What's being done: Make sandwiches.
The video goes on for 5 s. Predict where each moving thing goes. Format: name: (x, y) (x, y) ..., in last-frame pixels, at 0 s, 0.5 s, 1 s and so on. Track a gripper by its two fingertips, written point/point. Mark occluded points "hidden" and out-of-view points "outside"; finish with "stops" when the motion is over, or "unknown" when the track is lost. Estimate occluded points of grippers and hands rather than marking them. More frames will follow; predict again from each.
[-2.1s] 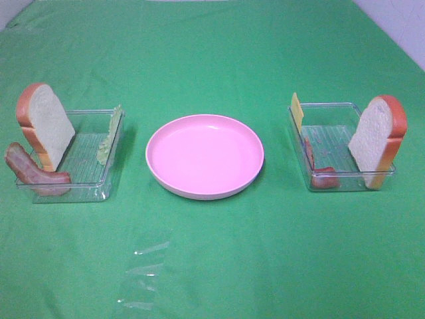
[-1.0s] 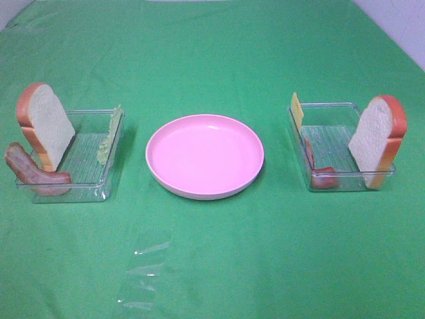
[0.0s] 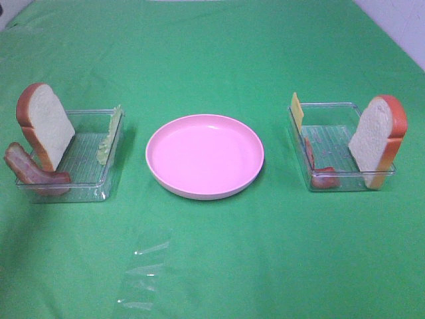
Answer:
white bread slice: (45, 126) (45, 126) (45, 126) (45, 126) (45, 126) (44, 122) (41, 110) (35, 88) (43, 60) (108, 77) (173, 94)
left gripper: outside outside (0, 101)/(58, 106) (14, 122)/(67, 123) (19, 123)/(54, 124) (19, 118)/(49, 120) (16, 103)/(44, 107) (9, 79)/(35, 83) (17, 50)/(41, 53) (83, 67)/(106, 70) (149, 85)/(171, 86)

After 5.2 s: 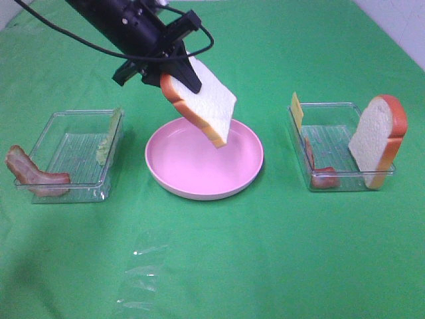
white bread slice: (199, 100) (206, 115) (213, 130) (218, 143) (211, 150) (205, 155) stops
green lettuce leaf: (109, 136) (109, 136) (109, 136) (109, 136) (109, 136) (109, 136) (109, 136) (109, 136) (108, 136) (110, 129) (116, 115)
left gripper: (175, 92)/(197, 92) (184, 108)/(205, 107) (192, 124)/(212, 122) (191, 133)/(213, 131) (151, 118)/(188, 116) (110, 104)/(160, 104) (83, 102)/(136, 109) (84, 121)/(134, 129) (97, 128)/(126, 133) (106, 123)/(119, 125) (111, 108)/(119, 110)

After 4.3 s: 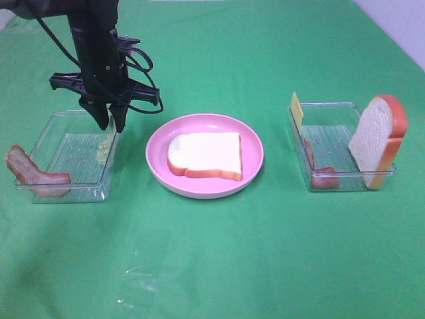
green lettuce leaf: (107, 136) (113, 122) (119, 107) (179, 100) (238, 109) (244, 133) (226, 141) (216, 142) (208, 145) (201, 152) (201, 152)
left gripper: (104, 130)/(120, 132) (109, 115)/(119, 117) (113, 100)/(119, 102) (172, 93)/(177, 94) (232, 103)/(238, 103) (238, 127)/(243, 126) (213, 133)/(218, 134) (196, 134)/(202, 135) (180, 132)/(198, 136) (143, 120)/(198, 132) (86, 102)/(146, 116)

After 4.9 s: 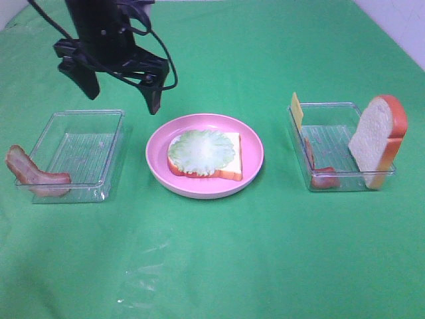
bacon strip: (35, 175) (35, 175) (35, 175) (35, 175) (35, 175) (35, 175) (35, 175) (38, 150) (75, 111) (159, 73) (233, 121)
left gripper: (92, 100)/(153, 114) (46, 116)/(96, 127) (0, 133)/(39, 140) (0, 163)/(50, 167) (1, 166)/(54, 169) (5, 168)/(41, 169) (10, 166)/(24, 168) (22, 141)/(29, 143) (64, 102)/(70, 104) (148, 62)/(154, 63) (228, 112)/(233, 113)

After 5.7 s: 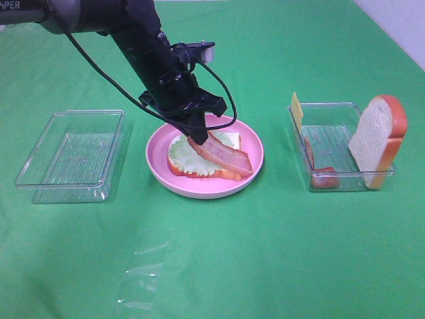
bacon strip: (220, 154) (213, 148) (211, 146) (207, 147) stops
left gripper: (196, 142)/(201, 145) (188, 136)/(193, 139) (185, 134)/(191, 136) (158, 107)/(199, 122) (89, 57)/(145, 68) (27, 40)/(81, 49) outside outside outside outside outside

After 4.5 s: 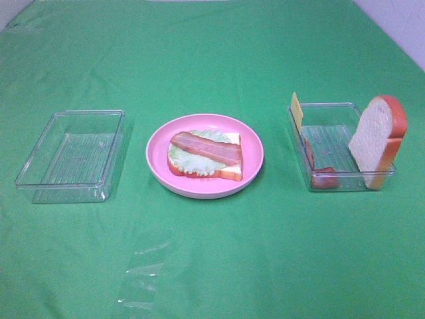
right gripper: outside outside outside outside (357, 138)/(424, 132) (314, 133)/(379, 126) (283, 145)/(340, 135) (283, 158)/(328, 148) (290, 161)/(323, 152) (299, 159)/(320, 153) (306, 158)/(317, 154)

